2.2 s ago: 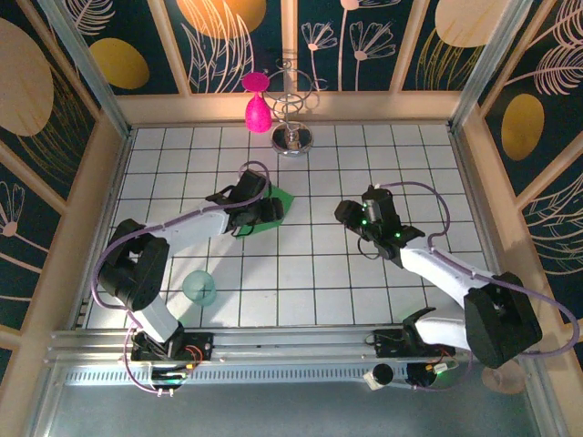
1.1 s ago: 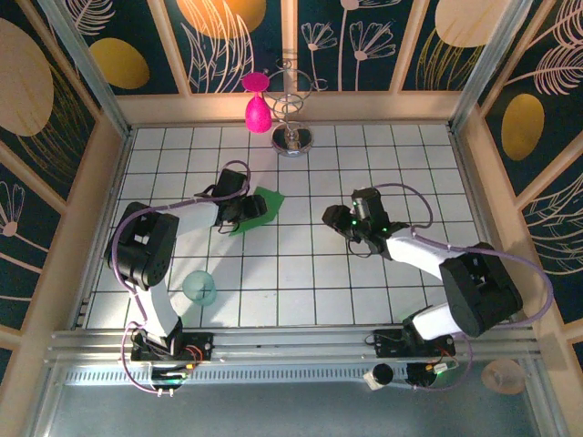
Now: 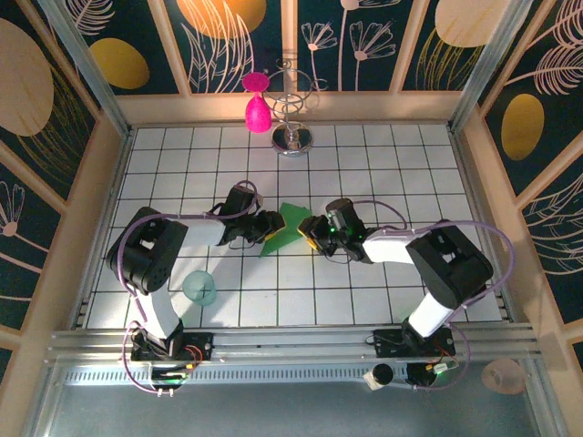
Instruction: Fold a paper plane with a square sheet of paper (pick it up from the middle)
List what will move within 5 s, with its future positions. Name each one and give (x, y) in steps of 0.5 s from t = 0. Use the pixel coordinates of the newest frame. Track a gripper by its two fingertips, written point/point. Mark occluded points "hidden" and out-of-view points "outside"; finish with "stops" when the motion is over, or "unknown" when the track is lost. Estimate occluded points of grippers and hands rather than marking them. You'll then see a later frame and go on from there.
green folded paper: (286, 227) (286, 227) (287, 221) (304, 213) (308, 215) (309, 216) (311, 214) (314, 216) (317, 220) (320, 223) (320, 227)
robot's left gripper: (275, 232)/(284, 226) (275, 232)/(284, 226) (275, 226)/(285, 220) (270, 219)/(286, 220) (283, 221)/(298, 232) (291, 224)/(300, 235) (295, 229)/(300, 234) (297, 230)/(299, 233) (299, 234)/(301, 237) (305, 239)/(307, 241) (308, 242)/(308, 243)
robot's right gripper: (300, 229)/(307, 239) (293, 233)/(298, 239) (295, 226)/(295, 227) (310, 218)/(310, 219) (312, 222)/(312, 223) (313, 222)/(313, 222) (312, 222)/(312, 222) (311, 214)/(320, 228) (317, 212)/(327, 227) (330, 207)/(342, 220) (336, 215)/(349, 225)

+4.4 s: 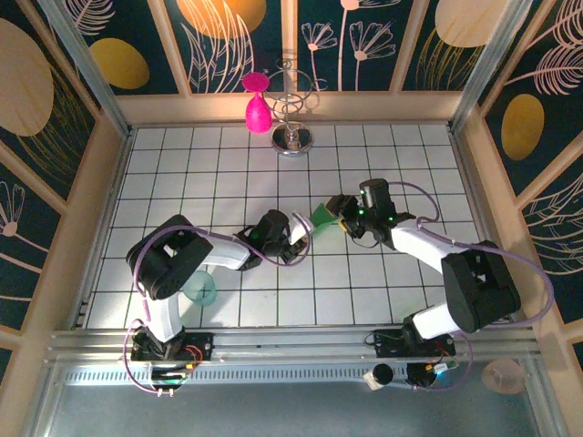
robot's right gripper: (328, 207)/(338, 220) (335, 212)/(348, 223) (324, 224)/(338, 232) (318, 225)/(333, 233) (319, 227)/(333, 233) stops

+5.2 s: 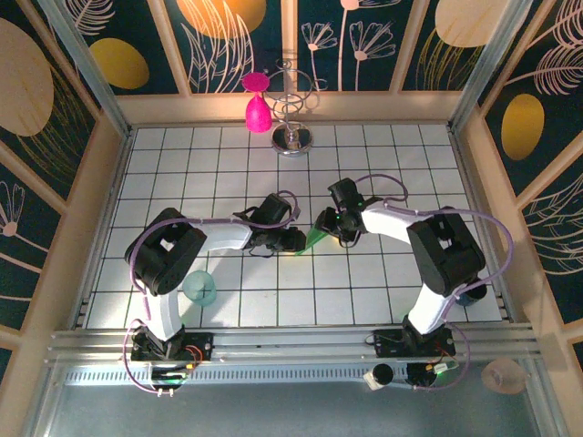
green folded paper: (320, 231) (320, 230) (319, 231) (318, 231) (312, 231) (309, 231) stops
robot's left gripper: (297, 245)/(303, 245) (297, 246)/(304, 246) (297, 246)/(304, 246) (297, 245)/(304, 246) (295, 230)/(300, 230) (302, 241)/(302, 241) (303, 240)/(304, 240) (300, 241)/(300, 241) (298, 241)/(299, 241) (290, 247)/(291, 247) (286, 245)/(286, 245)
robot's right gripper: (320, 227)/(333, 233) (319, 218)/(329, 223) (312, 225)/(318, 228) (312, 228)/(317, 231) (308, 229)/(311, 231) (306, 232)/(307, 233) stops

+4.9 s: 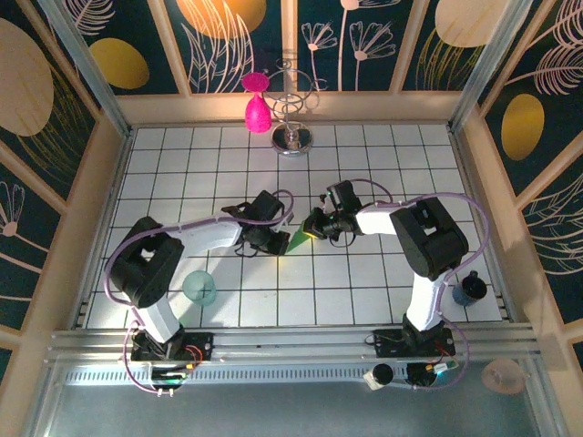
robot's left gripper: (283, 249)/(283, 249) (300, 246)/(300, 246) (294, 247)/(294, 247) (288, 251)/(288, 251) (278, 254)/(278, 254) (291, 244)/(291, 244) (290, 243)/(291, 243) (290, 243)/(291, 243) (290, 244)/(290, 244) (289, 243)/(291, 243) (264, 218)/(283, 217)
robot's right gripper: (304, 231)/(305, 231) (303, 231)/(304, 231) (302, 229)/(303, 230) (302, 229)/(303, 230) (302, 229)/(303, 230) (302, 229)/(302, 230) (304, 226)/(305, 227) (300, 229)/(301, 229) (323, 216)/(324, 216) (342, 196)/(345, 197) (308, 214)/(324, 221)

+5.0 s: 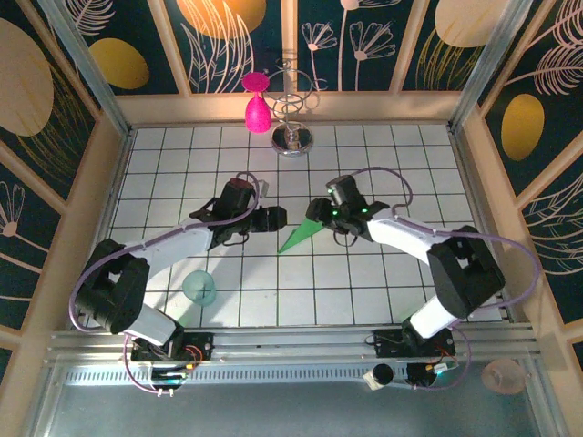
green folded paper: (309, 228) (308, 228) (306, 229) (306, 230) (302, 227) (286, 215) (283, 227) stops
robot's left gripper: (268, 218)/(285, 217) (244, 225)/(271, 222) (242, 227)/(270, 223) (244, 226)/(272, 223) (237, 223)/(265, 218) (233, 220)/(255, 211) (257, 227)/(267, 221) (267, 233)/(272, 230) (268, 226)/(268, 226) stops
robot's right gripper: (311, 212)/(327, 219) (298, 218)/(317, 227) (305, 225)/(320, 232) (312, 229)/(321, 234) (314, 220)/(314, 220) (296, 211)/(297, 211) (294, 223)/(294, 223) (293, 225)/(293, 226) (303, 224)/(303, 224) (304, 226)/(307, 228) (285, 226)/(297, 229)

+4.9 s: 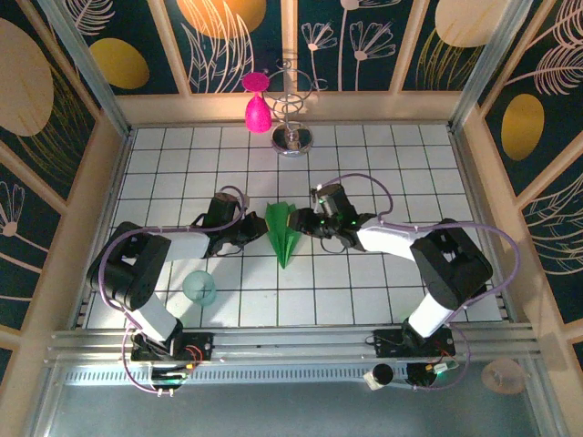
green folded paper: (283, 230) (283, 230) (287, 229) (297, 226) (306, 221) (309, 213) (312, 204) (315, 196) (316, 184) stops
robot's left gripper: (267, 228)/(267, 227) (267, 228)/(267, 228) (268, 228)/(268, 228) (261, 230)/(268, 227) (238, 223)/(257, 215) (227, 223)/(253, 213) (227, 222)/(253, 212) (227, 221)/(254, 212) (228, 215)/(255, 205) (213, 181)/(242, 170) (149, 194)/(181, 178)
robot's right gripper: (290, 221)/(300, 224) (276, 236)/(290, 238) (274, 238)/(288, 239) (285, 237)/(289, 237) (310, 221)/(311, 221) (317, 203)/(321, 204) (316, 207)/(322, 207) (313, 202)/(324, 203) (311, 190)/(325, 190) (317, 162)/(335, 163) (397, 169)/(430, 182)

